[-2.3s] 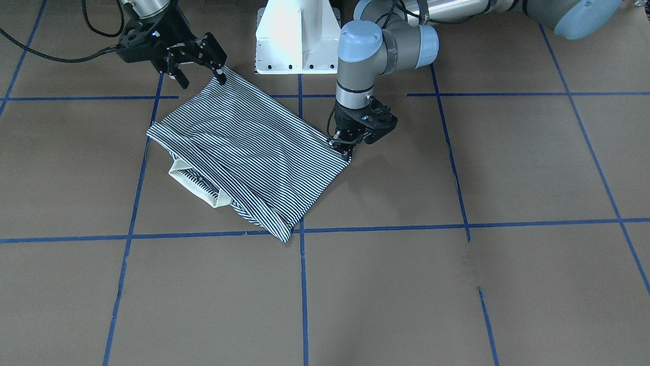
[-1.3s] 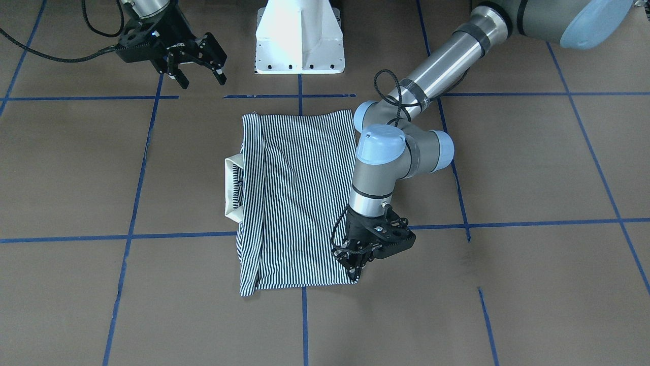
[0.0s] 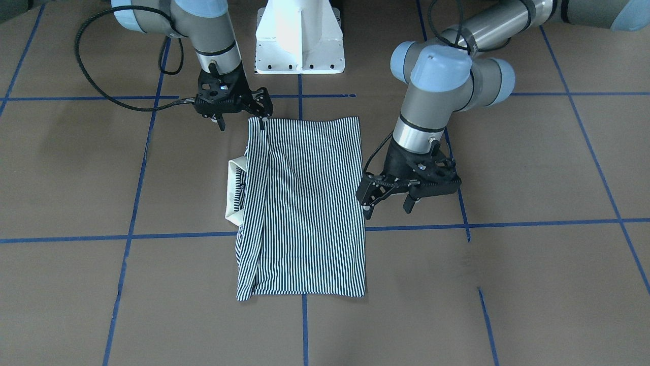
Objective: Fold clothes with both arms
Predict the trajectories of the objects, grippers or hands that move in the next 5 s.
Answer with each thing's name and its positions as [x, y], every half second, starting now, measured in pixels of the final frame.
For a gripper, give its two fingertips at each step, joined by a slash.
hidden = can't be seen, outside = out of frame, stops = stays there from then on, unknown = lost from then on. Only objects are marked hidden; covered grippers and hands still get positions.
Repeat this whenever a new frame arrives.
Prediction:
robot's left gripper: [404, 213]/[367, 218] [415, 161]/[377, 162] [418, 154]/[380, 155] [418, 155]/[380, 155] [416, 155]/[378, 156] [414, 156]/[376, 156] [410, 157]/[373, 158] [405, 155]/[368, 156] [403, 155]/[366, 154] [403, 157]/[366, 157] [404, 161]/[367, 161]
robot's right gripper: [263, 128]/[226, 129] [280, 138]/[245, 135] [278, 138]/[244, 135] [269, 137]/[236, 134] [263, 134]/[230, 131] [262, 136]/[229, 133] [254, 140]/[220, 137] [227, 141]/[193, 138] [226, 143]/[190, 143] [260, 153]/[225, 159] [260, 153]/[226, 159]

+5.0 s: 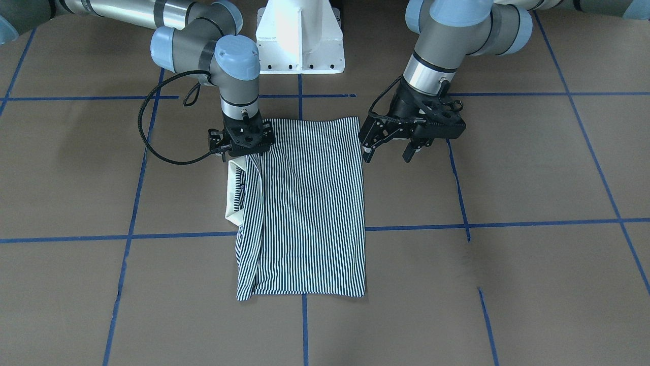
robot's right gripper: [260, 154]/[226, 159] [262, 150]/[229, 155] [261, 147]/[227, 152] [253, 146]/[220, 150] [242, 146]/[208, 149] [218, 151]/[182, 152] [224, 152]/[187, 154] [260, 180]/[224, 185] [255, 187]/[219, 192] [245, 189]/[209, 193] [202, 190]/[164, 194]

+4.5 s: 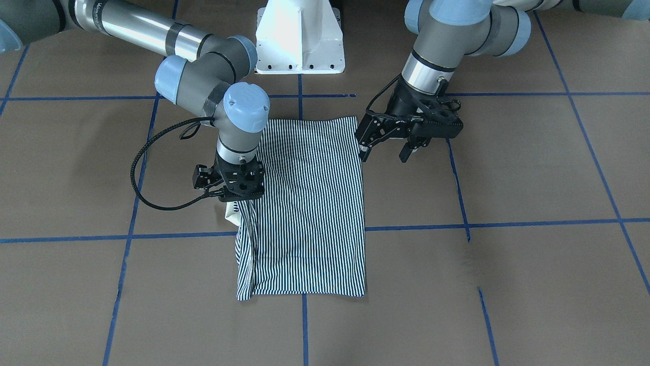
robot's left gripper: [400, 161]/[363, 160] [399, 161]/[361, 159] [397, 158]/[359, 156] [394, 147]/[357, 145] [376, 127]/[349, 136] [367, 118]/[342, 130] [364, 122]/[340, 135] [362, 120]/[339, 133] [356, 125]/[344, 132] [348, 126]/[347, 126] [346, 124]/[345, 125]
robot's right gripper: [244, 190]/[208, 193] [199, 190]/[161, 194] [211, 196]/[170, 202] [255, 209]/[214, 217] [249, 171]/[208, 178] [249, 151]/[209, 157] [250, 150]/[210, 155] [250, 149]/[210, 155] [250, 149]/[210, 154] [250, 149]/[210, 154] [256, 142]/[218, 141]

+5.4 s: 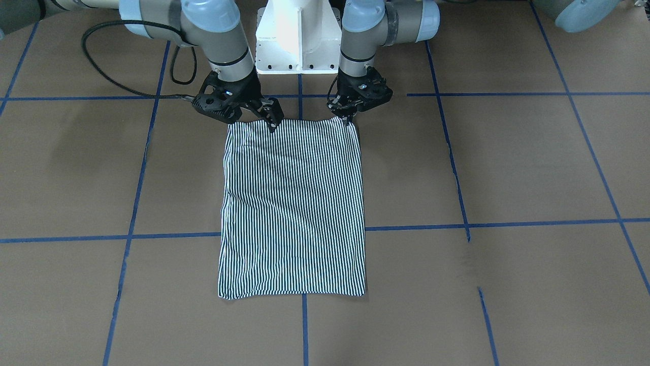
striped shirt with white collar: [294, 208] [294, 208] [294, 208] [294, 208] [293, 208] [293, 208] [293, 207] [295, 199] [298, 190] [300, 184] [301, 180]
robot's left gripper: [346, 125]/[346, 125] [344, 122]/[343, 122] [342, 120]/[341, 120] [342, 120]/[341, 120] [342, 120]/[341, 121] [342, 120]/[341, 120] [341, 120]/[340, 120] [340, 120]/[339, 120] [336, 102]/[335, 103] [337, 77]/[336, 77] [339, 78]/[338, 78]
robot's right gripper: [273, 130]/[241, 118] [278, 133]/[254, 115] [273, 140]/[252, 121] [273, 139]/[251, 119] [271, 138]/[255, 124] [270, 137]/[257, 126] [268, 135]/[261, 129] [267, 133]/[266, 132] [270, 119]/[269, 118] [275, 90]/[274, 89] [270, 105]/[268, 105]

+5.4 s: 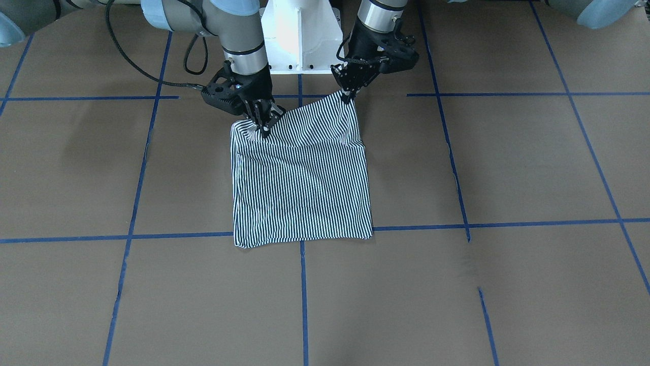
striped shirt with white collar: [302, 176] [302, 185] [302, 194] [302, 197] [302, 196] [302, 196] [301, 197] [301, 198] stops
robot's left gripper: [346, 104]/[345, 104] [349, 135]/[348, 136] [355, 161]/[352, 162] [410, 225]/[388, 240] [435, 215]/[404, 232] [443, 203]/[411, 216] [444, 202]/[413, 216] [444, 202]/[413, 216] [441, 200]/[410, 213] [439, 199]/[407, 213] [424, 207]/[393, 220]
robot's right gripper: [266, 135]/[265, 135] [277, 183]/[275, 183] [278, 203]/[275, 202] [275, 260]/[248, 247] [288, 250]/[249, 239] [303, 208]/[266, 200] [311, 186]/[275, 184] [305, 186]/[270, 188] [282, 209]/[246, 213] [246, 243]/[207, 251] [251, 255]/[209, 265]

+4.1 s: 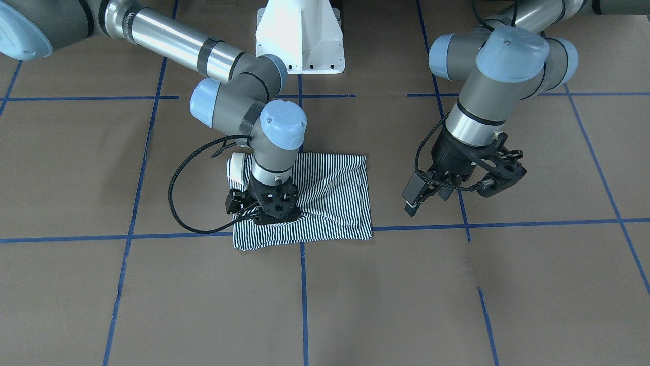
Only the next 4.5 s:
robot's left gripper: [441, 200]/[410, 213] [439, 200]/[407, 213] [415, 210]/[383, 222] [363, 209]/[335, 214] [350, 221]/[329, 222] [345, 224]/[324, 225] [345, 224]/[324, 225] [352, 230]/[331, 231] stops
robot's right gripper: [276, 215]/[240, 219] [243, 247]/[203, 255] [253, 255]/[210, 266] [241, 259]/[193, 269] [234, 262]/[185, 271] [229, 264]/[179, 272] [226, 265]/[175, 273] stops

